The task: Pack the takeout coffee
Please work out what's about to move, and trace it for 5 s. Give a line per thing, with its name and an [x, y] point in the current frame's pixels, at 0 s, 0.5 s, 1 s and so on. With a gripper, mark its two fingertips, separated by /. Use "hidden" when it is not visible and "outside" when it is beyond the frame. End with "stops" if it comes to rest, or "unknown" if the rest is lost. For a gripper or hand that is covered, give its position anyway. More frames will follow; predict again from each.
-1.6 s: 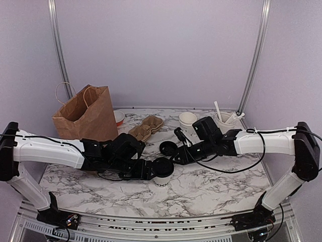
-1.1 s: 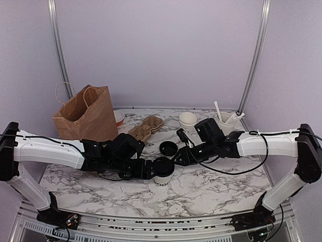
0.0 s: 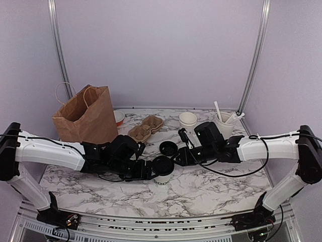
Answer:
robot's left gripper: [142, 176]/[157, 174] [142, 166]/[158, 165] [126, 151]/[142, 149] [119, 149]/[136, 146] [120, 151]/[136, 149] [122, 152]/[139, 150] [125, 154]/[141, 152] [150, 158]/[150, 158] [161, 157]/[161, 157] [157, 166]/[157, 166] [157, 165]/[157, 165]
robot's right gripper: [171, 161]/[176, 161] [170, 154]/[175, 154] [160, 156]/[174, 151] [156, 166]/[173, 158] [161, 160]/[168, 158] [165, 157]/[165, 157] [166, 164]/[166, 164] [165, 153]/[165, 153] [167, 152]/[167, 152] [167, 155]/[167, 155] [165, 159]/[165, 159]

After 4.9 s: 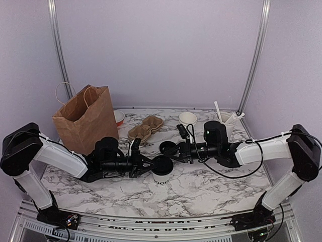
robot's left gripper: [157, 165]/[157, 165] [158, 165]/[158, 165] [158, 165]/[158, 165] [158, 165]/[158, 165] [165, 159]/[165, 159] [163, 167]/[163, 167] [162, 167]/[162, 167] [161, 160]/[161, 160] [132, 140]/[144, 134] [120, 140]/[138, 134] [120, 140]/[138, 134]
robot's right gripper: [165, 154]/[165, 154] [168, 154]/[168, 154] [164, 164]/[164, 164] [164, 152]/[164, 152] [164, 160]/[164, 160] [163, 160]/[163, 160] [163, 153]/[163, 153] [162, 158]/[162, 159] [149, 154]/[165, 150] [151, 167]/[168, 158] [151, 170]/[167, 160]

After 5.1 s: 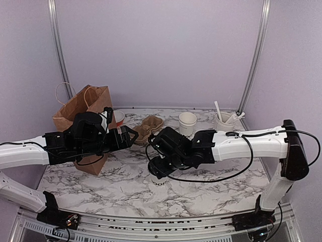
white coffee cup with black lid: [159, 171] [173, 164] [211, 157] [236, 155] [239, 155] stops
robot's left gripper: [120, 140]/[138, 134] [121, 140]/[138, 135] [124, 141]/[142, 136] [125, 140]/[143, 136] [125, 140]/[143, 135] [126, 140]/[143, 136] [132, 137]/[151, 133] [126, 141]/[145, 136] [126, 141]/[137, 133] [130, 139]/[137, 133] [132, 138]/[136, 134]
robot's right gripper: [152, 169]/[167, 160] [159, 165]/[173, 157] [207, 149]/[220, 147] [237, 146]/[249, 148] [234, 146]/[252, 149] [237, 143]/[255, 146] [234, 130]/[253, 134] [223, 123]/[239, 126] [220, 123]/[235, 125] stops

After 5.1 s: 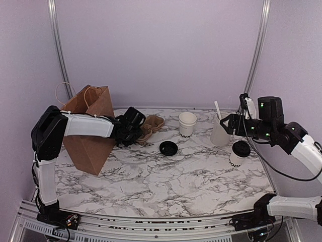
brown pulp cup carrier: [148, 128] [150, 127] [153, 127] [154, 128] [153, 130] [151, 131] [150, 131] [152, 132] [154, 135] [169, 139] [197, 172]
brown pulp cup carrier: [148, 130] [150, 129] [153, 129] [154, 130] [152, 134] [150, 137] [148, 138] [149, 140] [152, 141] stops
robot's left gripper: [132, 138]/[136, 134] [135, 136]/[136, 135] [137, 134]/[137, 134] [137, 136]/[137, 136] [137, 135]/[137, 135] [136, 134]/[136, 134] [137, 130]/[137, 130] [142, 127]/[142, 127] [147, 128]/[147, 128] [162, 131]/[162, 131] [184, 168]/[185, 167]
robot's right gripper: [221, 122]/[235, 124] [220, 123]/[235, 125] [220, 123]/[234, 126] [218, 123]/[232, 125] [206, 130]/[220, 130] [200, 134]/[215, 133] [200, 133]/[215, 133] [200, 134]/[215, 133] [199, 134]/[214, 133] [200, 133]/[216, 132] [205, 138]/[221, 137]

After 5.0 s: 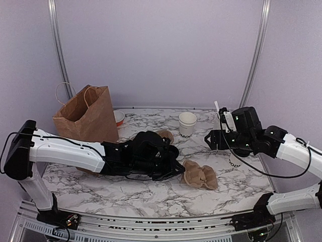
brown paper bag: [87, 130] [87, 130] [87, 130] [87, 130] [87, 130] [87, 130] [87, 130] [87, 129] [87, 126] [88, 120] [102, 137]
brown pulp cup carrier: [199, 175] [206, 181] stops
robot's left gripper: [182, 170]/[184, 169] [161, 168]/[174, 164] [149, 125]/[166, 121] [110, 86]/[128, 78] [43, 79]/[62, 62] [32, 95]/[52, 80] [52, 105]/[69, 95] [62, 107]/[72, 103] [68, 105]/[68, 105] [78, 93]/[78, 93] [100, 117]/[100, 117]
robot's right gripper: [205, 139]/[221, 138] [203, 145]/[219, 144] [202, 148]/[219, 148] [204, 161]/[222, 161] [201, 159]/[218, 158] [198, 157]/[215, 155] [200, 156]/[216, 155] [200, 156]/[217, 155] [200, 156]/[217, 155] [201, 158]/[217, 156] [201, 177]/[218, 174]

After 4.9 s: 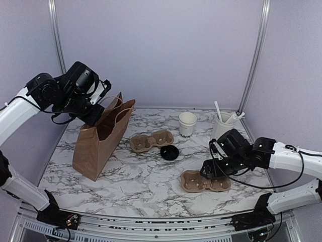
brown paper bag: [102, 138] [102, 136] [102, 137] [102, 138] [102, 139] [102, 138] [102, 138] [103, 138] [106, 139] [114, 139] [128, 147]
brown pulp cup carrier: [206, 181] [206, 181] [205, 181] [203, 181] [202, 181] [201, 181] [200, 181] [199, 178] [196, 155] [194, 115] [185, 90]
robot's left gripper: [99, 116]/[99, 116] [96, 111]/[96, 111] [90, 108]/[90, 108] [90, 113]/[90, 113] [92, 115]/[92, 115] [94, 116]/[94, 116] [94, 116]/[94, 116] [95, 117]/[95, 117] [97, 118]/[98, 118] [105, 119]/[105, 119] [113, 116]/[113, 116]
robot's right gripper: [201, 172]/[218, 170] [200, 181]/[217, 180] [197, 187]/[212, 184] [196, 184]/[207, 182] [195, 178]/[205, 176] [194, 181]/[206, 179] [194, 184]/[205, 182] [194, 181]/[201, 180] [194, 158]/[201, 157] [196, 115]/[203, 114] [186, 80]/[194, 78]

